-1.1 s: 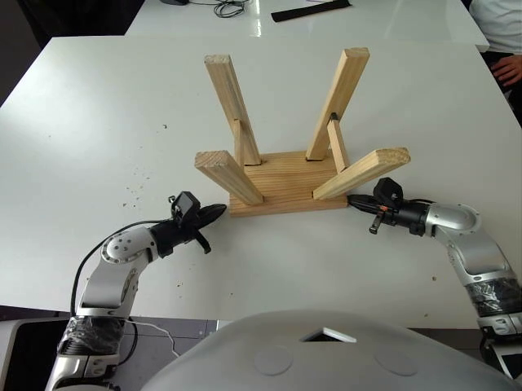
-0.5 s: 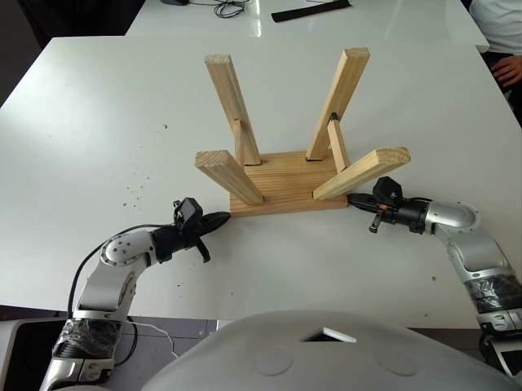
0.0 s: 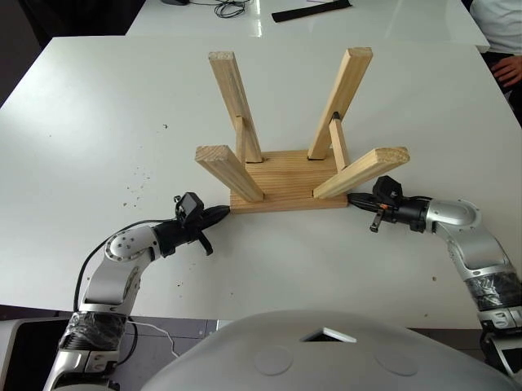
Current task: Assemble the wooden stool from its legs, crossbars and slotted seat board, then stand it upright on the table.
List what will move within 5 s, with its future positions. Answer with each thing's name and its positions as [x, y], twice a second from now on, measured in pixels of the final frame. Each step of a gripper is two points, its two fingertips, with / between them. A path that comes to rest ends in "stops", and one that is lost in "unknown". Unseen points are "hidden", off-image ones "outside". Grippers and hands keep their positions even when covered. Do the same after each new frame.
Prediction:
wooden stool: [294, 151] [294, 152] [296, 159] [299, 166] [301, 175] [298, 166] [294, 154] [292, 149] [290, 144] stops
left gripper: [229, 207]/[231, 209] [230, 200]/[232, 204] [230, 208]/[232, 211] [231, 216]/[232, 219] [224, 232]/[225, 236] [221, 231]/[222, 235] [217, 211]/[218, 215] [214, 193]/[216, 198] [212, 180]/[217, 187] [216, 179]/[222, 193] [222, 181]/[228, 204]
right gripper: [347, 195]/[347, 199] [348, 195]/[348, 199] [351, 203]/[351, 206] [353, 210]/[353, 213] [363, 230]/[363, 233] [375, 223]/[375, 227] [377, 203]/[377, 208] [374, 190]/[373, 195] [371, 177]/[370, 181] [365, 178]/[363, 187] [359, 182]/[354, 198]

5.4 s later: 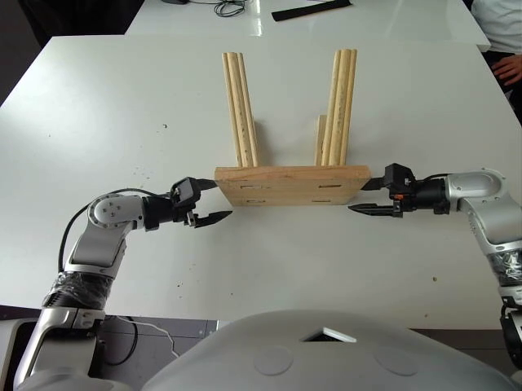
wooden stool: [290, 143] [290, 143] [289, 144] [288, 142] [283, 126] [273, 96] [274, 83] stops
left gripper: [226, 182]/[233, 212] [236, 181]/[244, 206] [237, 186]/[245, 205] [234, 194]/[242, 209] [222, 176]/[229, 183] [203, 128]/[201, 112] [200, 81]/[197, 63] [192, 84]/[191, 60] [147, 108]/[145, 80] [118, 113]/[145, 96] [110, 86]/[153, 75]
right gripper: [354, 186]/[347, 207] [344, 185]/[336, 208] [343, 187]/[334, 206] [350, 186]/[344, 202] [358, 169]/[355, 177] [352, 141]/[353, 128] [346, 81]/[357, 58] [347, 88]/[359, 66] [399, 79]/[407, 49] [426, 72]/[404, 55] [423, 66]/[382, 64]

